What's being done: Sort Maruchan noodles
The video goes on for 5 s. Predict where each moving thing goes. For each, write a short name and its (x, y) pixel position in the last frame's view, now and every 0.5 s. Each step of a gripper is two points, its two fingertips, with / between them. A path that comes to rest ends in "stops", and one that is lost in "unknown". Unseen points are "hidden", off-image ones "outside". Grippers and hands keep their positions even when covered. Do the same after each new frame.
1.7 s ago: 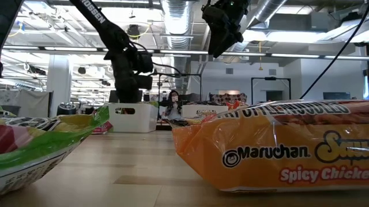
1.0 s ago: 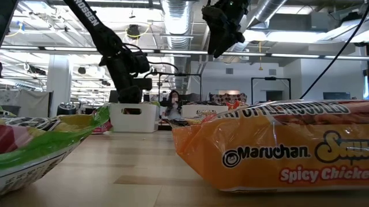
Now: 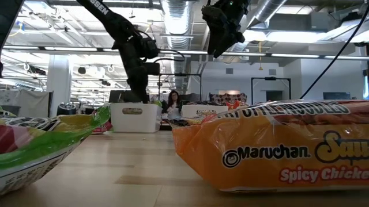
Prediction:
black Fire Noodles packet: (199, 124) (199, 124) (199, 124) (199, 124) (199, 124) (199, 124) (199, 124) (199, 124) (205, 120) (212, 118) (211, 115)
robot's left gripper: (146, 102)/(146, 102) (140, 102)/(140, 102) (138, 84)/(138, 84) (141, 92)/(141, 92) (147, 61)/(147, 61) (145, 48)/(145, 48) (144, 29)/(144, 29) (134, 3)/(134, 3) (131, 12)/(131, 12) (133, 14)/(133, 14) (131, 16)/(131, 16)
robot's right gripper: (208, 54)/(214, 58) (208, 54)/(214, 58) (196, 46)/(202, 52) (199, 48)/(205, 55) (252, 61)/(255, 67) (238, 75)/(239, 85) (219, 86)/(213, 94) (208, 102)/(200, 110) (226, 132)/(218, 137) (232, 138)/(231, 138) (222, 107)/(222, 107)

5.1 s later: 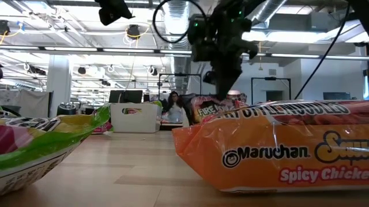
black Fire Noodles packet: (211, 114) (206, 92) (205, 97) (205, 101) (205, 106) (205, 107) stops
robot's left gripper: (131, 17)/(131, 17) (130, 18)/(130, 18) (130, 18)/(130, 18) (130, 18)/(130, 18) (128, 21)/(128, 21) (128, 22)/(128, 22) (129, 22)/(129, 22) (128, 22)/(128, 22) (129, 22)/(129, 22) (126, 24)/(126, 24) (117, 25)/(117, 25)
robot's right gripper: (220, 100)/(220, 100) (211, 74)/(211, 74) (210, 66)/(210, 66) (202, 85)/(202, 85) (210, 93)/(210, 93) (205, 92)/(206, 91) (187, 80)/(188, 82) (186, 106)/(188, 108) (185, 112)/(187, 113) (189, 78)/(191, 81) (212, 50)/(212, 53)

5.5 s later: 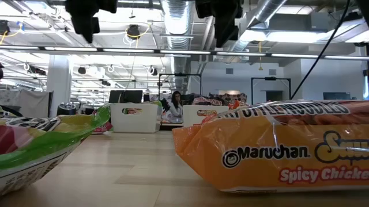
green and yellow noodle packet: (35, 147) (35, 147) (35, 147) (35, 147) (35, 147) (35, 147) (32, 142) (25, 131) (18, 120) (26, 100) (65, 74)
robot's left gripper: (91, 41)/(91, 40) (67, 36)/(62, 24) (72, 4)/outside (69, 18)/outside (22, 41)/outside (40, 96)/outside outside outside outside (27, 84)/(27, 84) (77, 56)/(77, 56)
robot's right gripper: (216, 38)/(218, 47) (224, 12)/(228, 31) outside/(254, 6) outside/(258, 2) outside/(297, 10) outside/(310, 1) outside/(308, 1) outside/(299, 6) outside/(300, 6) outside/(297, 9) (292, 2)/(292, 16)

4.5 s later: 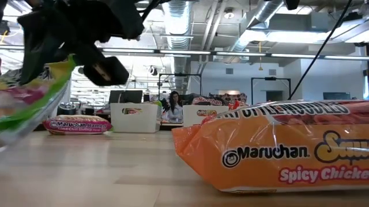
green and yellow noodle packet: (26, 100) (65, 74) (113, 73) (135, 83) (140, 99) (143, 104) (141, 104) stops
robot's left gripper: (27, 84)/(27, 84) (77, 56)/(77, 56) (118, 60)/(118, 60) (141, 66)/(141, 66) (140, 92)/(140, 92) (146, 93)/(146, 93) (143, 94)/(143, 95) (147, 85)/(148, 86) (149, 68)/(150, 64) (143, 63)/(145, 58) (144, 63)/(145, 58)
robot's right gripper: outside/(297, 9) (292, 2)/(292, 16) (253, 28)/(260, 34) (229, 49)/(237, 52) (228, 56)/(235, 58) (228, 57)/(235, 58) (228, 57)/(235, 58) (229, 57)/(235, 59) (240, 51)/(243, 54) (272, 57)/(276, 65) (312, 71)/(310, 79)

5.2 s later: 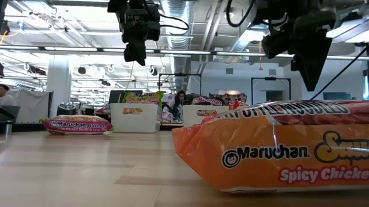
orange noodle packet: hidden hidden hidden (283, 120) (263, 92) (250, 82) (254, 103) (253, 108) stops
robot's left gripper: (144, 63)/(145, 58) (144, 63)/(145, 58) (146, 64)/(147, 58) (145, 65)/(146, 61) (144, 67)/(145, 63) (144, 67)/(145, 63) (144, 67)/(145, 63) (144, 67)/(145, 63) (144, 67)/(145, 63) (141, 68)/(142, 63) (136, 62)/(136, 55)
robot's right gripper: (315, 82)/(312, 90) (313, 113)/(310, 117) (313, 129)/(310, 132) (298, 125)/(298, 125) (259, 81)/(259, 81) (247, 73)/(247, 73) (255, 98)/(255, 98) (253, 107)/(253, 107) (257, 110)/(257, 107) (254, 90)/(256, 89) (279, 81)/(281, 82)

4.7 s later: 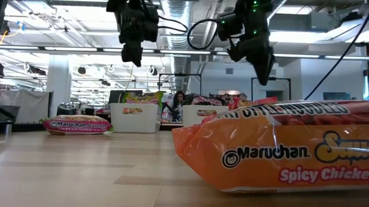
black and red Fire Noodles packet: hidden hidden hidden hidden hidden hidden (242, 72) (222, 74) (205, 88) (203, 97) (204, 100)
robot's left gripper: (140, 65)/(141, 59) (127, 68)/(127, 61) (127, 71)/(127, 64) (127, 72)/(127, 64) (127, 72)/(126, 65) (127, 69)/(126, 62) (124, 55)/(124, 49) (120, 43)/(119, 38) stops
robot's right gripper: (263, 85)/(266, 86) (295, 81)/(299, 83) (328, 93)/(335, 94) (331, 121)/(344, 121) (331, 130)/(340, 131) (311, 115)/(311, 115) (261, 69)/(261, 69) (223, 66)/(223, 66) (207, 78)/(207, 78) (210, 92)/(210, 92) (208, 98)/(208, 97)

